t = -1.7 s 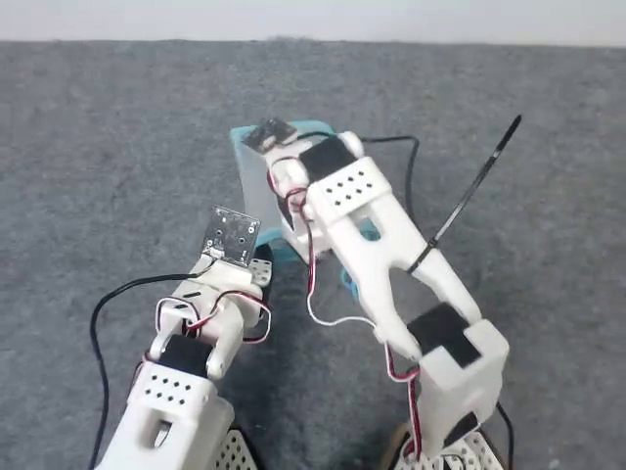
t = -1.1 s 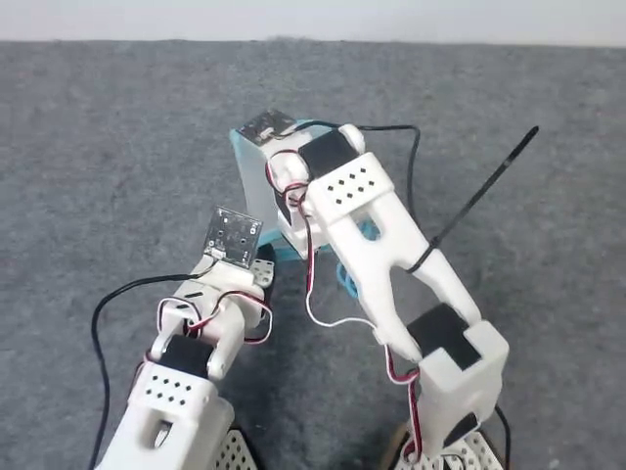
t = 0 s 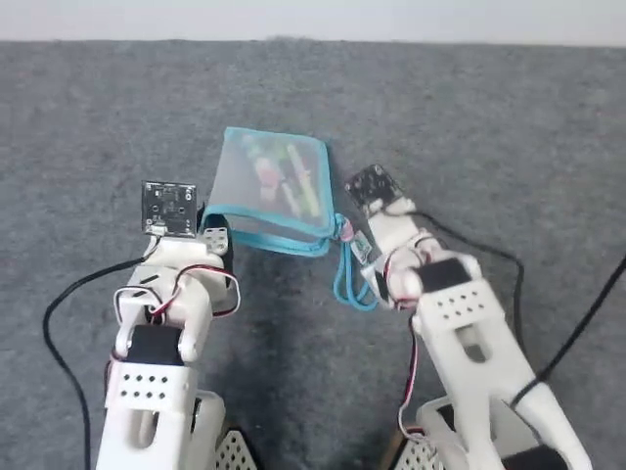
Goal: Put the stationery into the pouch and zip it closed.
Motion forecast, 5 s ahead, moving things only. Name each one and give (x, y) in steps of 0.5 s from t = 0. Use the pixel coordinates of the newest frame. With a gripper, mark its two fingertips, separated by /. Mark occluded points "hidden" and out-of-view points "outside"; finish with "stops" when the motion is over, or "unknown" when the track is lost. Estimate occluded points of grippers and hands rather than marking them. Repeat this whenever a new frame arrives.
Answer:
left gripper: (205, 211)/(214, 213) (223, 221)/(232, 224) (232, 227)/(241, 230) (229, 225)/(238, 229) stops
right gripper: (356, 235)/(379, 220) (342, 235)/(367, 218) (333, 235)/(358, 218) (333, 235)/(355, 219) (333, 235)/(352, 220) (332, 223)/(346, 212) (342, 205)/(352, 199) (349, 208)/(359, 202) (350, 219)/(362, 211) (344, 234)/(360, 223) (337, 248)/(356, 235)

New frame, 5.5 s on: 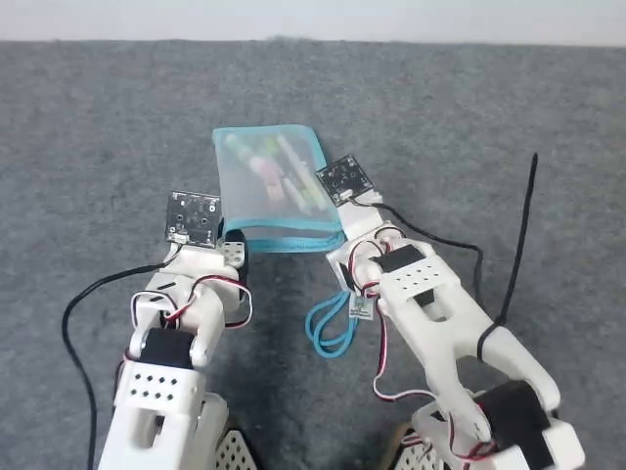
blue-trimmed mesh zipper pouch: (277, 188) (277, 188) (277, 188) (280, 189) (296, 195) (310, 209) (285, 203) stops
left gripper: (227, 225)/(236, 229) (227, 225)/(236, 229) (227, 225)/(236, 229) (229, 225)/(238, 229) (235, 226)/(244, 230) (235, 226)/(244, 230) (215, 227)/(223, 232) stops
right gripper: (346, 253)/(365, 242) (349, 258)/(364, 248) (349, 257)/(358, 250) (341, 250)/(349, 244) (317, 252)/(324, 245) (286, 278)/(291, 270) (361, 258)/(369, 252) (345, 276)/(360, 263) (341, 283)/(354, 272) (341, 270)/(350, 263) (301, 265)/(309, 256)

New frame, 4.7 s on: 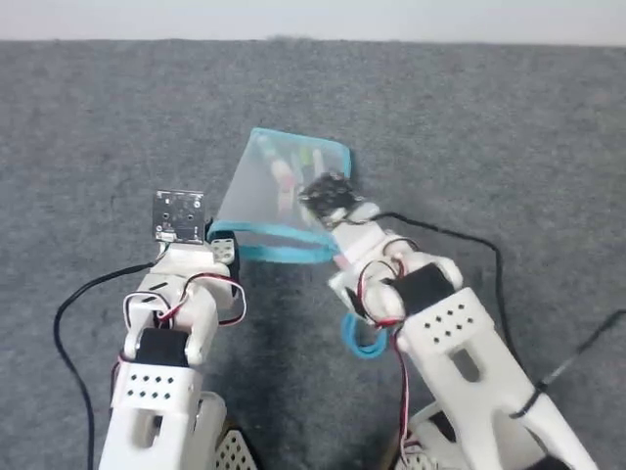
blue-trimmed mesh zipper pouch: (285, 197) (290, 201) (297, 208) (298, 209) (300, 206) (306, 184) (314, 156) (318, 163) (316, 171) (315, 179) (322, 180)
left gripper: (214, 225)/(223, 230) (219, 226)/(228, 231) (222, 227)/(230, 233) (222, 227)/(231, 233) (226, 227)/(235, 233) (236, 225)/(249, 230) (244, 227)/(274, 236) (273, 242)/(313, 262) (265, 243)/(292, 255) (258, 244)/(270, 249) (249, 242)/(257, 244)
right gripper: (340, 260)/(348, 254) (295, 277)/(304, 263) (281, 301)/(293, 278) (303, 294)/(335, 253) (303, 269)/(328, 228) (325, 234)/(343, 212) (342, 203)/(350, 195) (345, 207)/(352, 200) (342, 217)/(350, 211) (339, 228)/(347, 222) (352, 230)/(360, 224)

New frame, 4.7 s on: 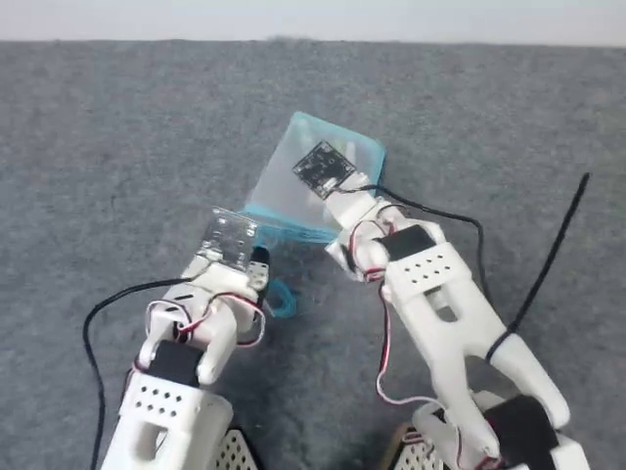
blue-trimmed mesh zipper pouch: (315, 181) (326, 180) (336, 179) (337, 180) (379, 179) (397, 198) (407, 210) (405, 212) (403, 214) (402, 220) (401, 229)
left gripper: (255, 244)/(263, 247) (246, 241)/(254, 243) (238, 238)/(246, 240) (240, 238)/(247, 240) (271, 251)/(286, 258) (246, 238)/(271, 245) (231, 231)/(262, 238) (231, 232)/(262, 239) (232, 233)/(262, 240) (236, 230)/(265, 238) (244, 226)/(270, 234)
right gripper: (338, 232)/(346, 225) (359, 229)/(367, 223) (380, 226)/(388, 220) (381, 229)/(389, 223) (411, 239)/(420, 234) (421, 254)/(430, 249) (428, 265)/(439, 259) (428, 270)/(447, 261) (428, 274)/(455, 263) (441, 260)/(470, 251) (462, 233)/(491, 229)

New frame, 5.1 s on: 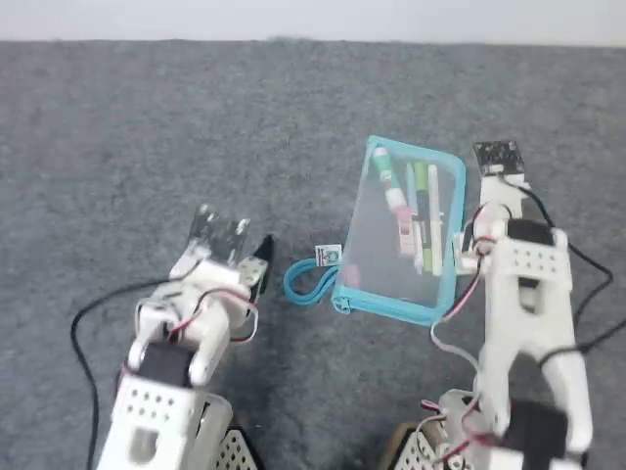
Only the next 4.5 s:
blue-trimmed mesh zipper pouch: (401, 231) (395, 232) (389, 233) (381, 233) (373, 232) stops
left gripper: (246, 225)/(271, 233) (276, 225)/(297, 233) (307, 225)/(324, 232) (290, 208)/(308, 213) (241, 180)/(263, 182) (208, 207)/(240, 211) (203, 223)/(236, 227) (217, 251)/(240, 254) (230, 279)/(243, 281) (238, 296)/(246, 298)
right gripper: (467, 227)/(495, 225) (451, 220)/(476, 217) (436, 213)/(457, 210) (425, 204)/(446, 199) (415, 193)/(439, 187) (433, 235)/(461, 229) (432, 281)/(460, 272) (463, 301)/(483, 296) (493, 321)/(506, 320) (512, 333)/(520, 334)

